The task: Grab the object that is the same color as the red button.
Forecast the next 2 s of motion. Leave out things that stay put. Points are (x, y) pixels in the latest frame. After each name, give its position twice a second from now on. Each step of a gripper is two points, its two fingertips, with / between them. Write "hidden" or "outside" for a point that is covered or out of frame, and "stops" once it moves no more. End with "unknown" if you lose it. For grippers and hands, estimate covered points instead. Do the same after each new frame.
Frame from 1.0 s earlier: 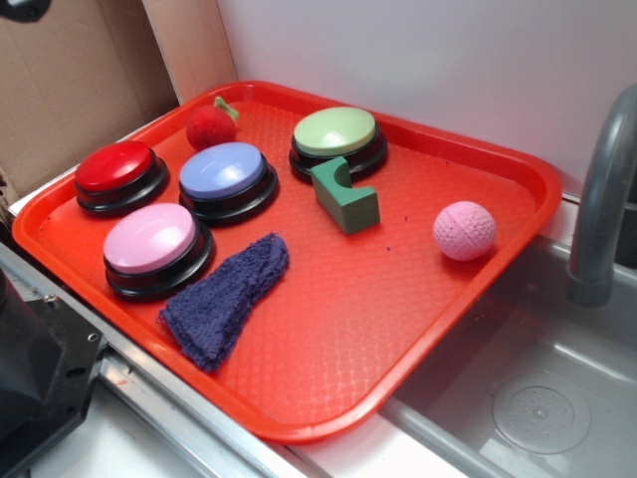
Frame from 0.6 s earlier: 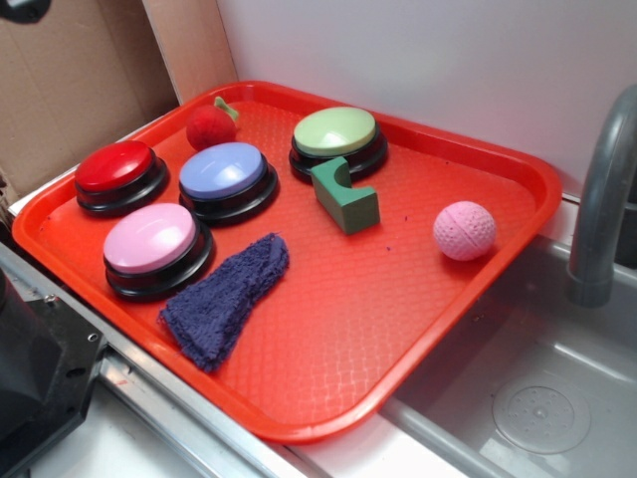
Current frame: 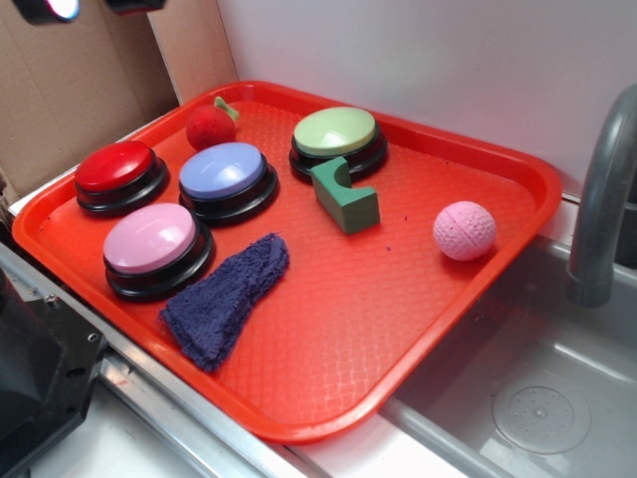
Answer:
robot's right gripper: (75, 27)/(147, 16) (149, 69)/(217, 54) (183, 105)/(246, 92) (183, 140)/(242, 125) (193, 142)/(238, 133)

